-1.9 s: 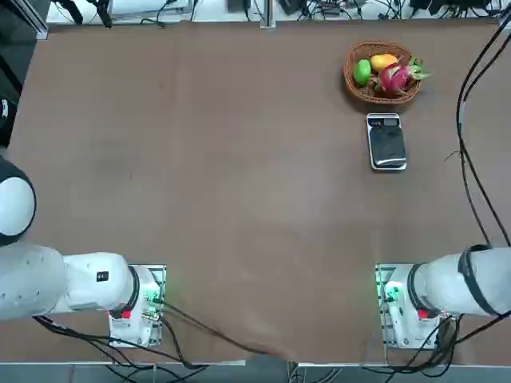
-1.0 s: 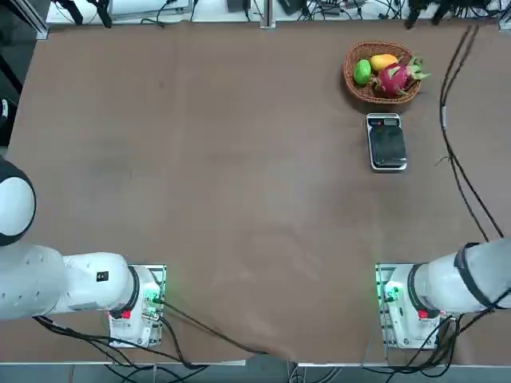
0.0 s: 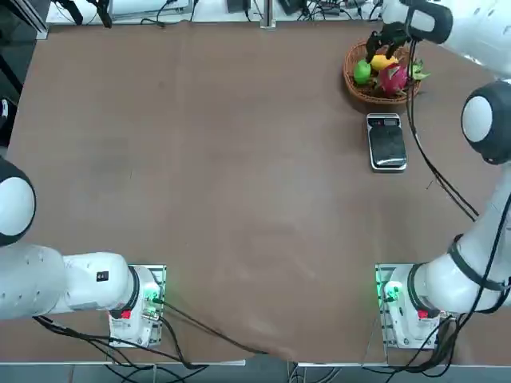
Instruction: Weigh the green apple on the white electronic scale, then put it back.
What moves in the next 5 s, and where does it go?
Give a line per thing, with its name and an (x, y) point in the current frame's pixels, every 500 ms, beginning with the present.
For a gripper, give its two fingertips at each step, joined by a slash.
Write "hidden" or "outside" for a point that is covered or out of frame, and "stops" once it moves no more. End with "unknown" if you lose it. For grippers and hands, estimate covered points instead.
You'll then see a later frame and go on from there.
green apple: (362, 72) (362, 72) (362, 72) (363, 73) (363, 73) (363, 73) (367, 70) (381, 78) (393, 109) (394, 131) (392, 138)
right gripper: (368, 61)/(387, 58) (361, 67)/(379, 64) (358, 69)/(375, 67) (355, 72)/(373, 71) (356, 73)/(372, 72) (356, 74)/(371, 73) (359, 70)/(376, 68) (372, 79)/(390, 74) (385, 109)/(402, 105) (386, 132)/(404, 128) (383, 140)/(402, 135)

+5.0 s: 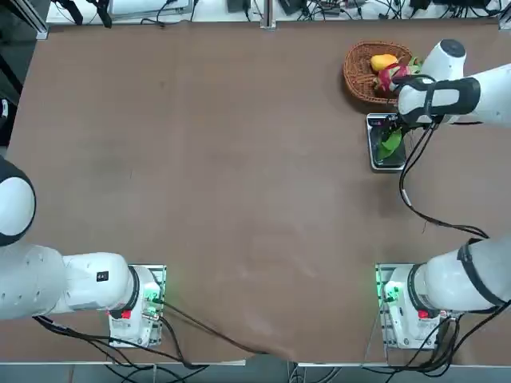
right gripper: (383, 140)/(402, 135) (383, 137)/(403, 134) (386, 124)/(406, 122) (396, 96)/(418, 94) (411, 61)/(437, 58) (424, 52)/(451, 49) (424, 54)/(452, 51) (412, 74)/(438, 72) (399, 102)/(422, 100) (389, 124)/(409, 123) (386, 131)/(406, 130)

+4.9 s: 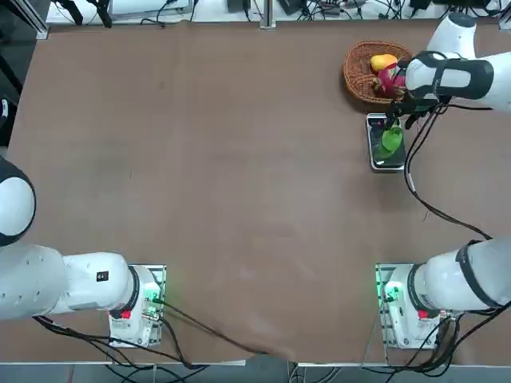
green apple: (392, 137) (392, 138) (392, 139) (392, 136) (393, 130) (396, 105) (388, 78) (374, 68) (365, 67) (362, 72) (362, 72)
right gripper: (386, 129)/(407, 128) (384, 135)/(404, 133) (384, 138)/(402, 135) (384, 136)/(402, 133) (385, 130)/(403, 127) (386, 105)/(406, 101) (378, 78)/(398, 74) (365, 69)/(384, 63) (355, 70)/(374, 64) (353, 75)/(371, 69) (354, 72)/(372, 68)

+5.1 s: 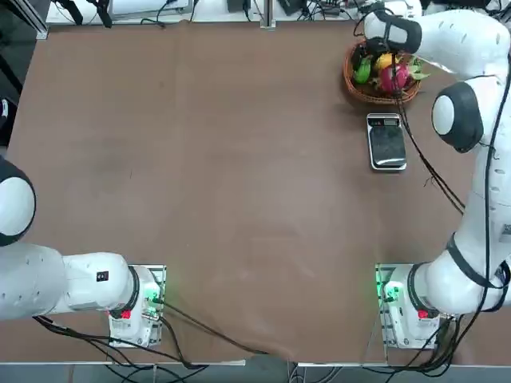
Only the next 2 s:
right gripper: (354, 70)/(373, 68) (365, 40)/(385, 36) outside outside (425, 18)/(454, 17)

